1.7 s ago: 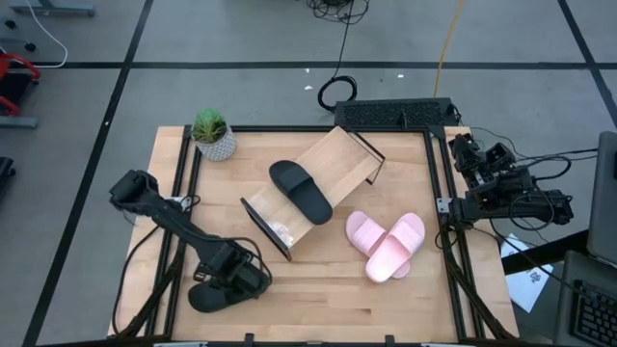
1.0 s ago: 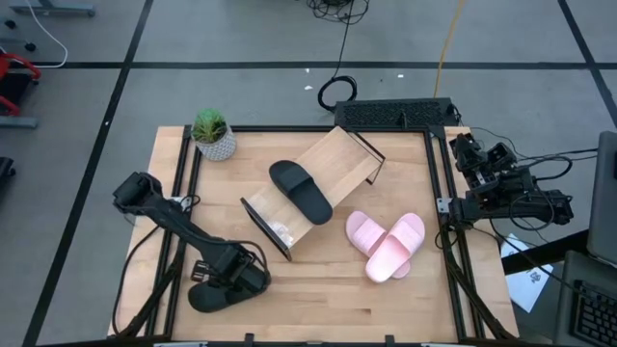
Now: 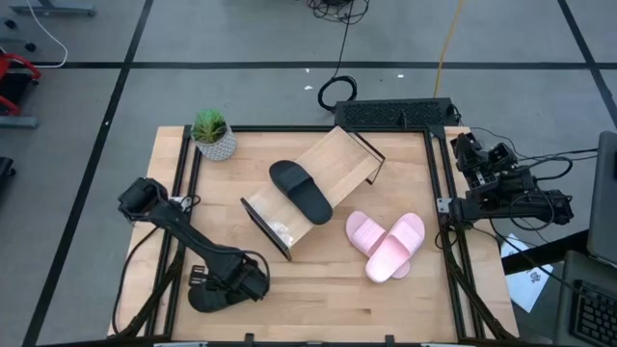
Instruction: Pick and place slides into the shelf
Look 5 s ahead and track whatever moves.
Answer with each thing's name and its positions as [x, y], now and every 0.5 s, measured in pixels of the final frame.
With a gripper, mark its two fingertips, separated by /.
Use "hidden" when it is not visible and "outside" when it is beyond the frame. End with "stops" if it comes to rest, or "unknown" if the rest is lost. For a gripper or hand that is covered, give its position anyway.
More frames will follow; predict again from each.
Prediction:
black slide sandal: [228, 290] [228, 290] [228, 290] [228, 290] [230, 291] [235, 293] [249, 289] [269, 280] [275, 277] [282, 266] [290, 237]
robot's left gripper: [214, 288]/[222, 289] [213, 288]/[221, 289] [213, 288]/[221, 288] [218, 286]/[219, 286] [211, 279]/[211, 279] [216, 289]/[216, 289] [236, 274]/[236, 274] [252, 267]/[252, 267] [252, 270]/[252, 270] [264, 254]/[264, 254] [277, 226]/[277, 226]
robot's right gripper: [461, 134]/[461, 134] [463, 134]/[463, 134] [463, 134]/[463, 134] [463, 134]/[463, 134] [462, 134]/[462, 134] [462, 134]/[462, 134] [461, 134]/[461, 134] [459, 135]/[459, 135] [454, 136]/[454, 136] [420, 145]/[420, 145] [424, 146]/[424, 146]

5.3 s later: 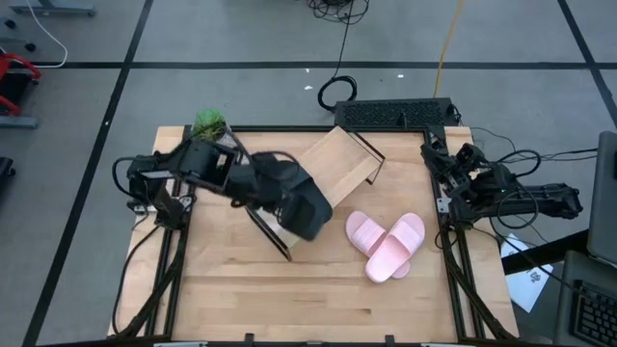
black slide sandal: [292, 214] [291, 195] [286, 195] [274, 196] [271, 199] stops
black slide sandal: [301, 192] [301, 192] [300, 191] [299, 187] [299, 187] [299, 187] [291, 180] [288, 178] stops
wooden shelf with black legs: [312, 189] [312, 189] [312, 188] [310, 184] [310, 184] [310, 184] [305, 180] stops
robot's left gripper: [282, 202]/[282, 202] [283, 177]/[283, 177] [278, 184]/[278, 184] [262, 180]/[262, 180] [257, 184]/[257, 184] [257, 193]/[257, 193] [256, 193]/[256, 193] [255, 191]/[255, 191] [255, 195]/[256, 195] stops

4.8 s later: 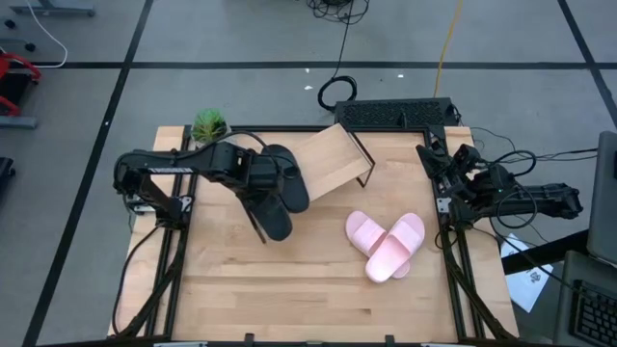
black slide sandal: [269, 204] [272, 202] [271, 202] [269, 201] [269, 199] [270, 194] [268, 191] [266, 194] [265, 196] stops
robot's left gripper: [254, 192]/[258, 196] [257, 192]/[262, 197] [258, 194]/[260, 196] [259, 193]/[259, 193] [261, 187]/[261, 187] [263, 180]/[263, 180] [263, 175]/[263, 175] [259, 188]/[259, 188] [257, 187]/[257, 187] [257, 186]/[257, 186] [257, 144]/[257, 144]
robot's right gripper: [418, 147]/[418, 147] [417, 147]/[417, 147] [417, 147]/[417, 147] [415, 147]/[415, 147] [415, 147]/[415, 147] [415, 147]/[415, 147] [415, 147]/[415, 147] [415, 147]/[415, 147] [416, 147]/[416, 147] [415, 148]/[415, 148] [371, 172]/[371, 172]

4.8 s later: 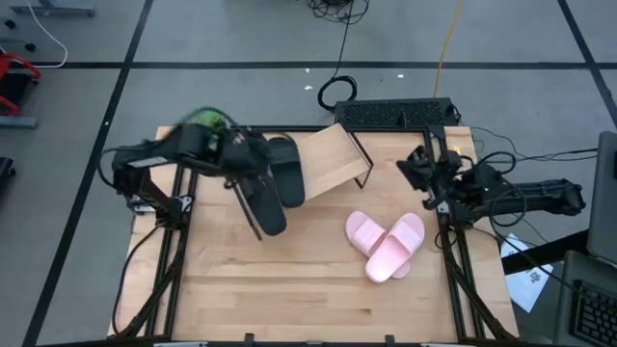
robot's left gripper: [264, 164]/[264, 164] [239, 134]/[239, 134] [222, 127]/[223, 127] [217, 121]/[218, 121] [216, 117]/[217, 119] stops
robot's right gripper: [398, 163]/[398, 163] [323, 181]/[323, 181] [295, 173]/[299, 162] [294, 168]/[300, 157] [296, 165]/[302, 154] [298, 166]/[304, 155] [290, 167]/[296, 156] [290, 166]/[295, 156] [292, 161]/[292, 161] [292, 159]/[292, 159] [300, 156]/[300, 156]

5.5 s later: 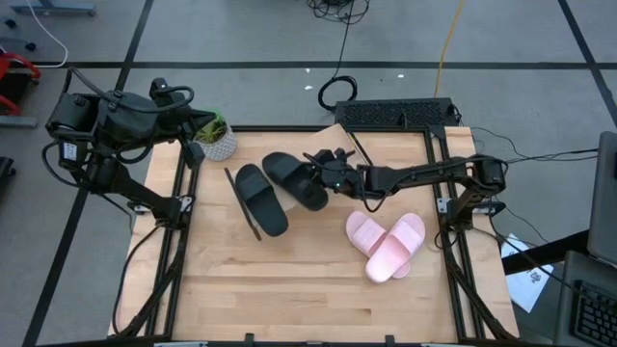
black slide sandal: [295, 181] [293, 182] [290, 183] [289, 182] [285, 185] [280, 187] stops
robot's right gripper: [303, 164]/[303, 164] [301, 166]/[301, 166] [299, 165]/[299, 165] [298, 166]/[298, 166] [294, 167]/[294, 167] [286, 173]/[288, 172] [284, 176]/[287, 172] [283, 177]/[287, 172] [281, 179]/[291, 167] [292, 182]/[299, 167] [363, 230]/[365, 214]

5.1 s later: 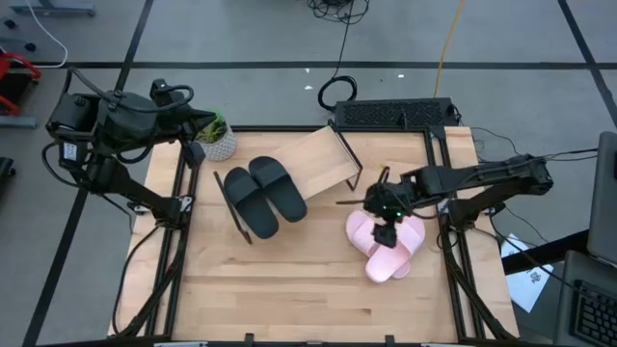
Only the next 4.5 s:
robot's right gripper: [372, 235]/[375, 219] [395, 255]/[402, 241] [408, 262]/[418, 250] [408, 267]/[418, 256] [409, 234]/[421, 225] [406, 234]/[415, 223] [409, 234]/[417, 223] [402, 243]/[407, 235] [399, 247]/[403, 240] [400, 246]/[403, 242]

